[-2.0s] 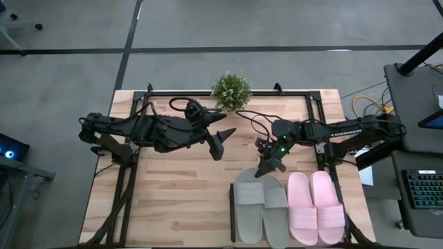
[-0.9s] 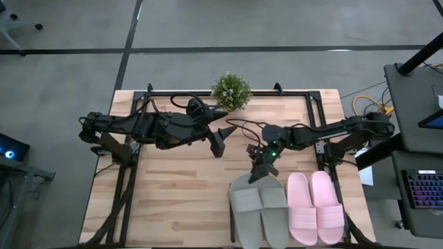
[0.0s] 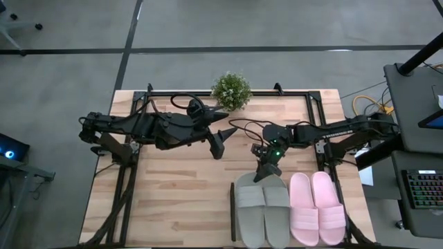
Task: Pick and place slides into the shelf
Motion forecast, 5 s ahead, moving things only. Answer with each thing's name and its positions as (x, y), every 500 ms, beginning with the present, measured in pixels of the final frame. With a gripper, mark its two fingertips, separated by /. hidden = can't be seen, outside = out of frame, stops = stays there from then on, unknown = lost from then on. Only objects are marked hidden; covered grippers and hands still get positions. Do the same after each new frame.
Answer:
robot's left gripper: (229, 115)/(236, 127) (228, 114)/(236, 127) (228, 114)/(236, 126) (228, 114)/(235, 127) (228, 115)/(235, 127) (228, 114)/(236, 126) (229, 116)/(236, 128) (230, 120)/(236, 133) (220, 124)/(225, 138) (202, 111)/(208, 124) (193, 117)/(195, 127)
robot's right gripper: (255, 182)/(255, 181) (253, 180)/(253, 180) (253, 180)/(253, 179) (254, 180)/(254, 179) (253, 181)/(253, 179) (254, 182)/(253, 179) (254, 181)/(251, 177) (251, 172)/(249, 167) (252, 159)/(249, 155) (262, 135)/(260, 131) (267, 135)/(266, 133)

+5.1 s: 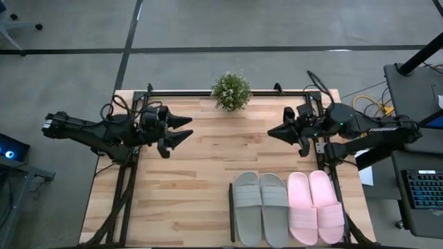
robot's left gripper: (192, 119)/(193, 130) (190, 128)/(189, 134) (186, 134)/(186, 134) (175, 137)/(175, 137) (171, 143)/(171, 143) (161, 142)/(161, 142) (162, 145)/(162, 145) (162, 146)/(162, 146) (164, 149)/(164, 149) (164, 150)/(164, 150) (168, 146)/(168, 146)
robot's right gripper: (267, 133)/(267, 133) (271, 129)/(271, 129) (284, 124)/(284, 124) (294, 128)/(294, 128) (298, 134)/(298, 134) (300, 144)/(300, 144) (308, 146)/(308, 146) (307, 149)/(307, 149) (301, 154)/(301, 154) (294, 159)/(294, 159) (295, 159)/(295, 159)

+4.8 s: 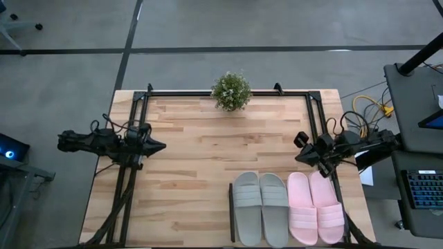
robot's left gripper: (167, 148)/(167, 148) (170, 148)/(170, 148) (174, 155)/(174, 155) (172, 157)/(172, 157) (173, 157)/(173, 157) (174, 153)/(174, 153) stops
robot's right gripper: (295, 158)/(295, 158) (295, 160)/(295, 160) (288, 165)/(288, 165) (286, 168)/(286, 168) stops

